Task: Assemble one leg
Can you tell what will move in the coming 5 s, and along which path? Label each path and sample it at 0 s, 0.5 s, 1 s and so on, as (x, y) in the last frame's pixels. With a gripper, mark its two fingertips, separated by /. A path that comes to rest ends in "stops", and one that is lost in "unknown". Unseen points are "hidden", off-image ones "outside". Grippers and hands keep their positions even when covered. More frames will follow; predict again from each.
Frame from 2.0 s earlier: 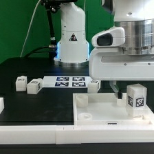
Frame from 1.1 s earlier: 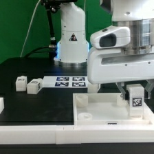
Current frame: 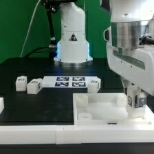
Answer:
gripper: (132, 97)/(138, 101) (125, 95)/(149, 103) (123, 98)/(153, 100) (123, 100)/(151, 98) (131, 99)/(144, 99) (131, 97)/(144, 100) (136, 97)/(143, 101) (129, 95)/(148, 104) (123, 97)/(153, 101) (122, 100)/(151, 98) (129, 99)/(143, 99)

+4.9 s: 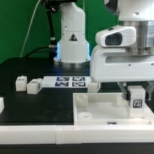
white table leg with tags: (136, 103) (136, 103) (136, 103) (136, 103) (136, 103) (136, 103) (136, 103) (135, 103) (135, 103) (135, 103) (133, 103)
gripper: (130, 99)/(143, 99) (130, 98)/(142, 101) (134, 96)/(141, 101) (129, 97)/(142, 105) (122, 98)/(151, 103) (121, 100)/(152, 101) (121, 102)/(148, 100) (128, 101)/(141, 101) (129, 99)/(140, 103) (133, 98)/(136, 104) (133, 99)/(132, 104)

